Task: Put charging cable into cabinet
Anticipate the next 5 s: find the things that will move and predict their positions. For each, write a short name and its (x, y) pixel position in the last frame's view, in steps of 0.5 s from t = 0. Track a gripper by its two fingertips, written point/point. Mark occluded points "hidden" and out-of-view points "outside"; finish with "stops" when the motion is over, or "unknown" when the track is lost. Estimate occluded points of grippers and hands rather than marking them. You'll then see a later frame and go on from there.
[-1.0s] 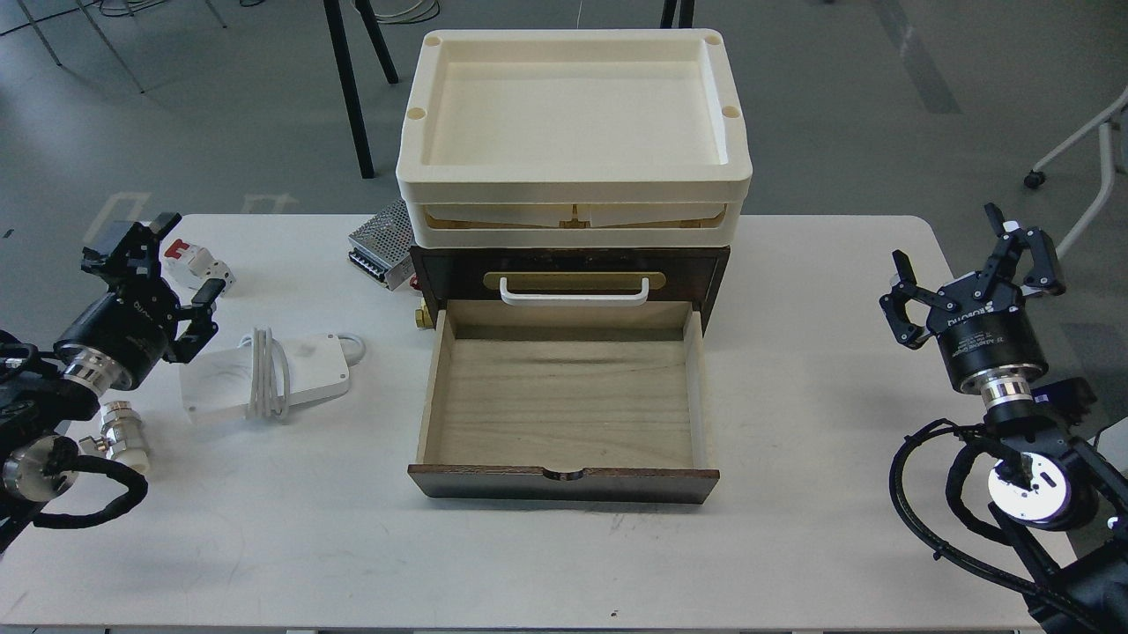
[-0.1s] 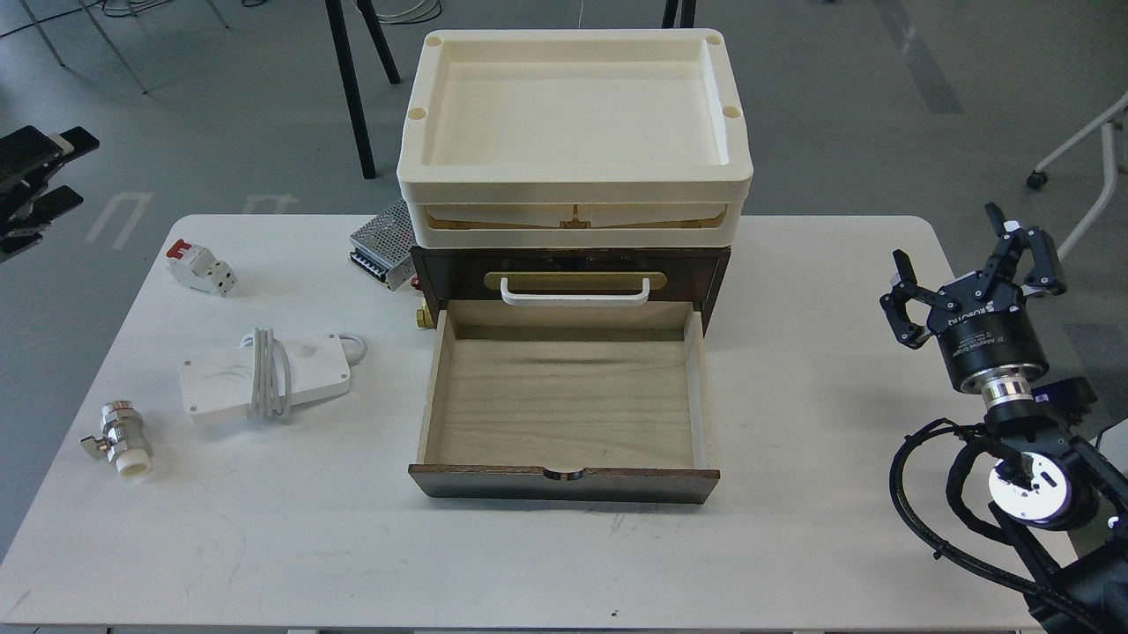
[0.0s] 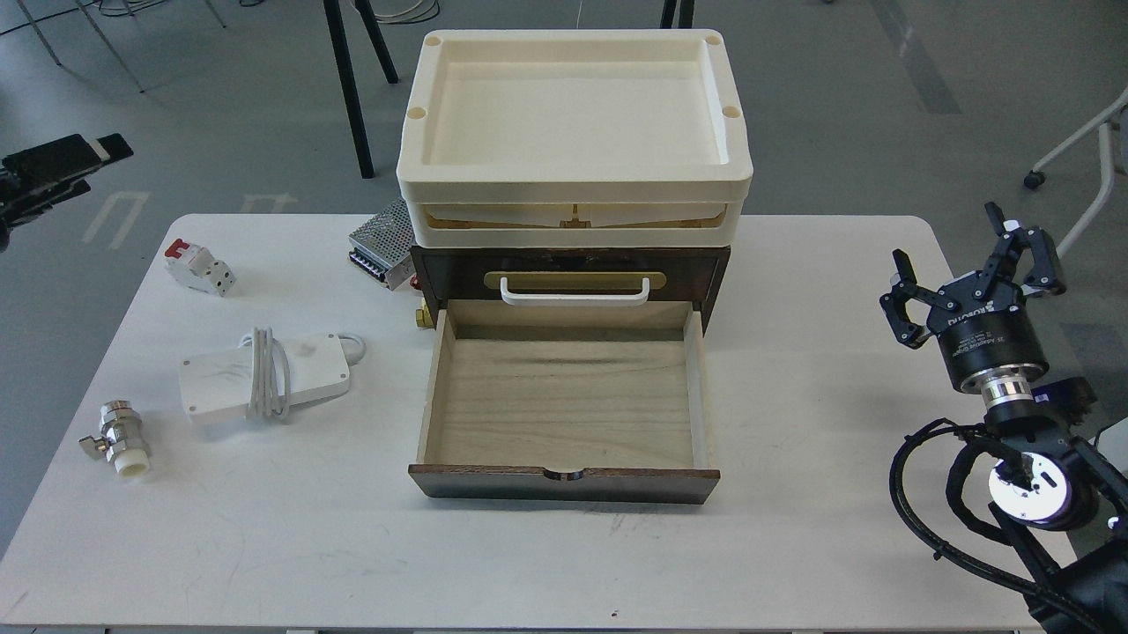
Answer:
white power strip with wrapped cable: (270, 375) (270, 375) (270, 375) (269, 374) (253, 363) (193, 314) (122, 264) hidden hidden (599, 86) (650, 253)
robot's left gripper: (110, 158)/(69, 194) (252, 344)/(194, 315) (277, 374)/(221, 348) (277, 376)/(228, 359) (263, 380)/(261, 380) (243, 358)/(243, 358) (78, 251)/(78, 251) outside outside (580, 137)/(579, 136) (630, 296)/(629, 295)

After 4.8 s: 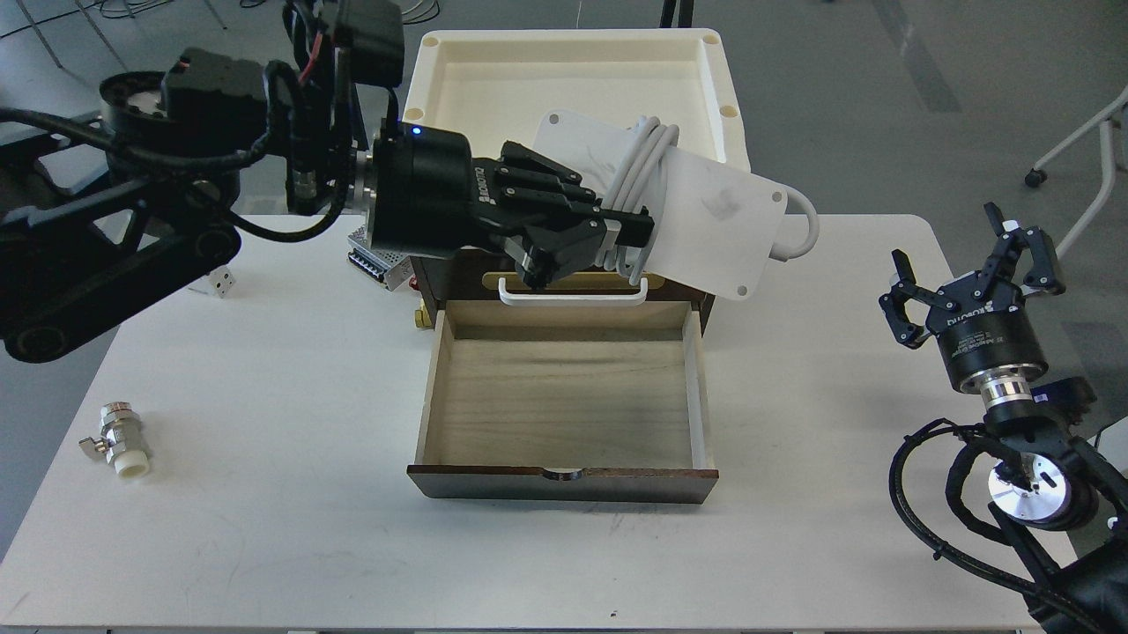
white power strip with wrapped cable: (661, 204) (631, 338) (593, 355) (573, 370) (572, 391) (574, 410) stops
robot's left gripper: (633, 243)/(632, 242) (613, 364)/(612, 362) (592, 394)/(591, 392) (567, 399)/(566, 397) (565, 406)/(560, 403) (584, 444)/(549, 412) (565, 403)/(530, 375) (402, 247)/(375, 262) (235, 166)/(265, 234) (174, 201)/(231, 262) (197, 231)/(254, 288)

